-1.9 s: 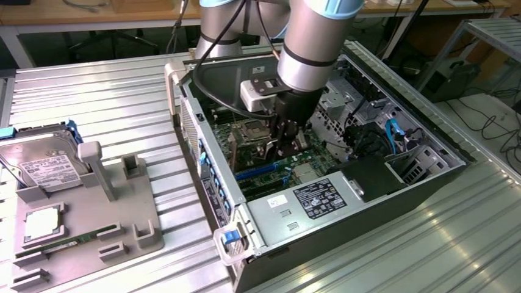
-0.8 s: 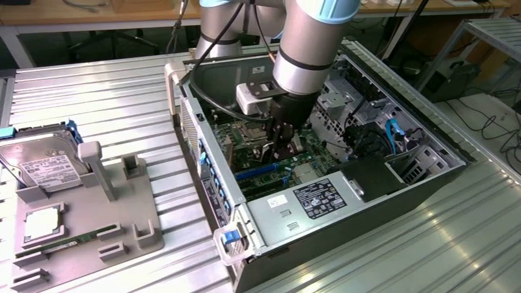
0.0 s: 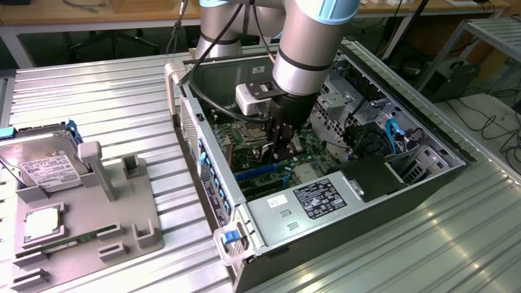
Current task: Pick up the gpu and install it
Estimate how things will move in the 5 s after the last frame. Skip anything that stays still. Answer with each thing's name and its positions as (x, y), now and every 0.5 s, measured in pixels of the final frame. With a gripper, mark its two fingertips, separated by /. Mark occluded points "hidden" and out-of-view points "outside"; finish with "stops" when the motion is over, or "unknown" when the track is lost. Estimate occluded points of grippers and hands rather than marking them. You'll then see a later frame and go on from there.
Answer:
gripper: (269, 154)/(273, 161) (269, 154)/(273, 161) (269, 154)/(273, 161) (267, 156)/(271, 163) (263, 157)/(267, 164) (261, 160)/(265, 167) stops

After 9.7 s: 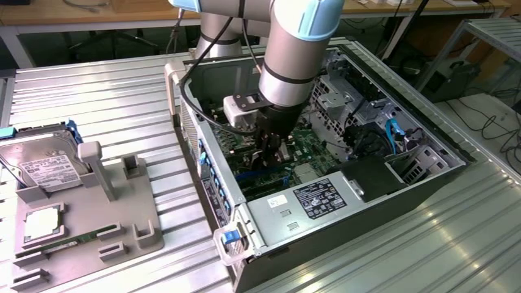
gripper: (259, 161)/(263, 168) (258, 161)/(262, 168) (257, 161)/(261, 168) (257, 162)/(261, 169) (257, 162)/(260, 169) (256, 164)/(260, 171) (255, 165)/(259, 172) (255, 165)/(259, 172) (255, 162)/(260, 172) (257, 155)/(262, 165) (259, 146)/(265, 156)

